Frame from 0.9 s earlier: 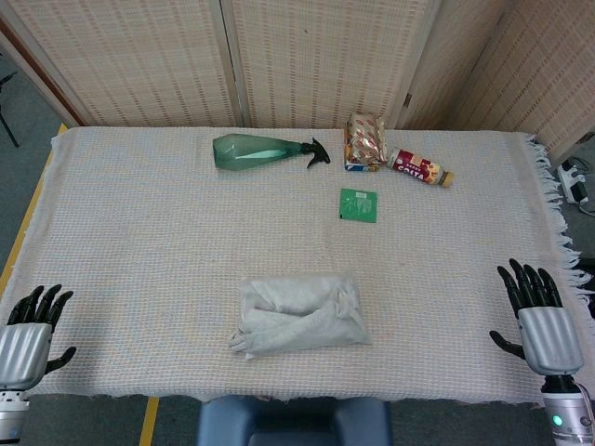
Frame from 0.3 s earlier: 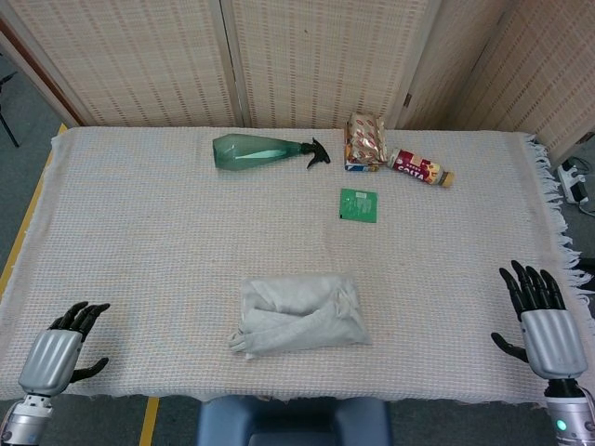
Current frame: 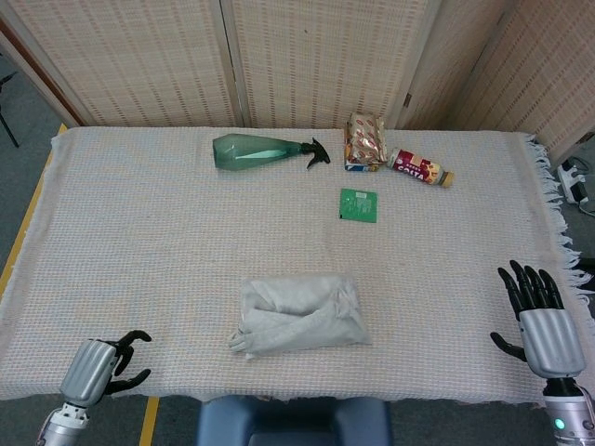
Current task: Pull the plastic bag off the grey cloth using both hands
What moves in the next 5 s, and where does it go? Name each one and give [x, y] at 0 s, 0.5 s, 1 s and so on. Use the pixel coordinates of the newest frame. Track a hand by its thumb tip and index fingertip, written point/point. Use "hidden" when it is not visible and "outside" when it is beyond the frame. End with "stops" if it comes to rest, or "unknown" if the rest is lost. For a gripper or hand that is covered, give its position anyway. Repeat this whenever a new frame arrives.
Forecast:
left robot hand: [150, 371]/[151, 339] [203, 365]/[204, 347] [230, 357]/[233, 336] [236, 348]/[236, 335] [239, 348]/[238, 337] [243, 350]/[241, 340] [246, 350]/[244, 342] [244, 346]/[243, 337] [244, 342]/[243, 333] [243, 340]/[243, 332] [241, 338]/[240, 329]
right robot hand: [491, 334]/[498, 269] [488, 335]/[494, 270] [489, 335]/[495, 270] [491, 336]/[496, 270] [480, 336]/[482, 271] [430, 339]/[430, 309] [401, 341]/[407, 330] [382, 338]/[387, 325] [370, 337]/[373, 323] [364, 334]/[367, 325] [364, 329]/[367, 326]

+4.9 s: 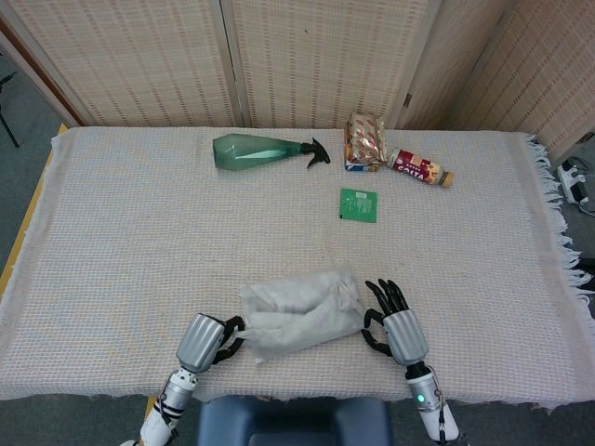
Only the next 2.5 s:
grey cloth: [299, 313] [300, 312] [268, 313] [248, 315] stops
translucent plastic bag: [302, 312] [305, 311] [346, 306] [380, 305] [396, 310] [398, 314]
left robot hand: [242, 339]/[242, 330] [236, 334]/[235, 326] [193, 324]/[192, 316] [172, 325]/[169, 298] [158, 344]/[147, 285] [124, 355]/[108, 291]
right robot hand: [363, 330]/[366, 326] [367, 328]/[371, 324] [411, 309]/[415, 306] [448, 305]/[454, 280] [483, 323]/[494, 262] [511, 335]/[524, 269]

